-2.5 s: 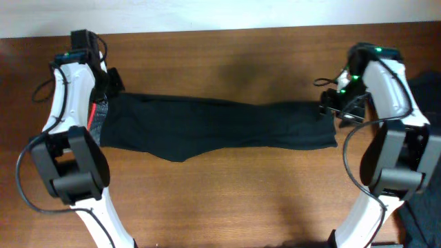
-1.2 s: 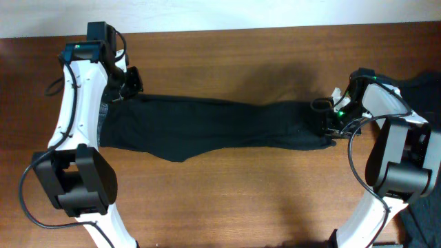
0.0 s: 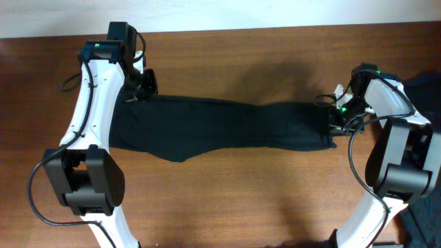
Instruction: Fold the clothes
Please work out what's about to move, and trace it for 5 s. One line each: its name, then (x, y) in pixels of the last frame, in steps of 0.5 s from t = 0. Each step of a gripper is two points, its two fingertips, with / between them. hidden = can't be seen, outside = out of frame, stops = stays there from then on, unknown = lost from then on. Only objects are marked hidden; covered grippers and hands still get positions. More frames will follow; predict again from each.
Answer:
robot's left gripper: (145, 97)/(150, 96) (141, 95)/(148, 94) (139, 93)/(146, 91) (120, 99)/(127, 97) (124, 101)/(127, 99) (115, 105)/(115, 105) (118, 112)/(119, 112) (118, 111)/(119, 111) (112, 102)/(114, 101) (108, 100)/(111, 99) (83, 109)/(87, 105)
robot's right gripper: (325, 133)/(331, 134) (330, 133)/(330, 133) (336, 138)/(336, 139) (337, 138)/(337, 138) (337, 140)/(337, 140) (336, 144)/(336, 144) (338, 144)/(339, 144) (338, 151)/(343, 153) (334, 131)/(360, 138) (333, 128)/(354, 133) (324, 134)/(343, 139)

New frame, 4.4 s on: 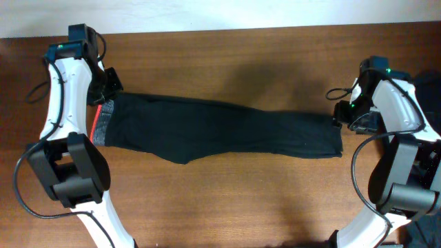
black leggings with red-trimmed waistband: (209, 128) (209, 128) (217, 127) (225, 127) (237, 126) (227, 126) (217, 126) stops
robot's left gripper: (109, 99)/(111, 98) (88, 107)/(91, 105) (66, 119)/(89, 100) stops
robot's right gripper: (335, 127)/(356, 132) (325, 135)/(345, 139) (331, 135)/(331, 135) (350, 121)/(350, 121) (368, 101)/(368, 101) (293, 92)/(293, 92) (253, 104)/(254, 104) (236, 110)/(239, 110) (235, 108)/(236, 108) (217, 107)/(233, 108) (264, 108)/(279, 112)

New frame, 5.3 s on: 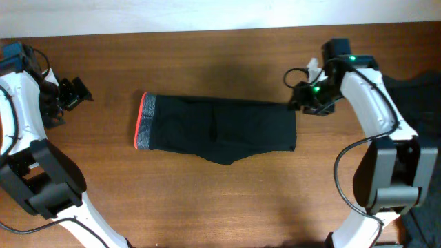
black leggings with red-trimmed waistband: (215, 126) (215, 126) (215, 126) (223, 127) (256, 126) (276, 124) (265, 124) (259, 124) (253, 125) (249, 125) (249, 125)
robot's right gripper: (291, 107)/(304, 111) (287, 126)/(300, 129) (286, 127)/(295, 129) (292, 129)/(292, 129) (337, 122)/(338, 122) (333, 92)/(333, 92) (274, 91)/(275, 91) (244, 99)/(245, 99) (216, 108)/(220, 107) (206, 115)/(218, 114) (241, 107)/(241, 107)

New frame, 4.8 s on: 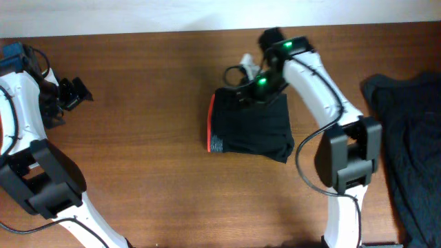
robot's right gripper: (234, 108)/(241, 108) (231, 113)/(231, 113) (221, 121)/(221, 121) (202, 136)/(202, 136) (218, 102)/(218, 102) (221, 94)/(221, 94) (213, 109)/(213, 109) (229, 108)/(233, 108) (279, 105)/(283, 106) (282, 135)/(284, 135) (271, 156)/(273, 156)

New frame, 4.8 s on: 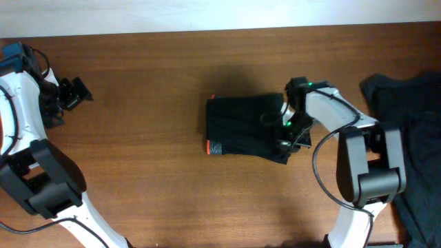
black leggings with red-trimmed waistband: (248, 127) (248, 127) (248, 127) (248, 132) (247, 137) (247, 137) (244, 136) (231, 130) (219, 124) (214, 122) (214, 122)
robot's left gripper: (64, 121)/(91, 99) (64, 121)/(91, 99) (64, 121)/(91, 99) (64, 121)/(91, 99) (64, 121)/(91, 99) (64, 121)/(91, 99) (64, 121)/(91, 99) (64, 121)/(91, 99) (64, 121)/(91, 100) (54, 110)/(81, 89) (99, 120)/(121, 97)
robot's right gripper: (277, 154)/(279, 154) (273, 151)/(273, 151) (273, 127)/(273, 127) (272, 142)/(272, 142) (262, 159)/(262, 159) (280, 140)/(281, 140) (284, 165)/(284, 165) (246, 161)/(248, 162) (210, 156)/(213, 156) (236, 134)/(240, 134) (242, 132)/(248, 131)

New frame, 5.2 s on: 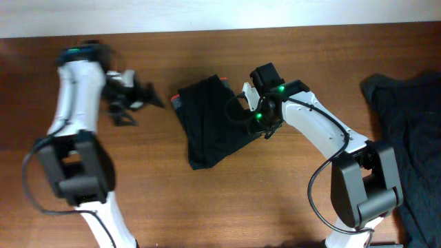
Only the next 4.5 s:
robot's left gripper: (139, 122)/(165, 106) (187, 128)/(212, 126) (188, 150)/(206, 147) (197, 156)/(214, 153) (198, 153)/(203, 153) (194, 157)/(194, 157) (189, 145)/(196, 144) (191, 144)/(202, 143) (196, 154)/(205, 153) (200, 155)/(200, 155)
robot's right gripper: (244, 130)/(250, 128) (249, 128)/(255, 127) (254, 126)/(259, 125) (251, 128)/(255, 127) (250, 135)/(254, 134) (251, 135)/(254, 134) (252, 136)/(252, 136) (242, 133)/(244, 133) (239, 132)/(243, 131) (239, 136)/(243, 135)

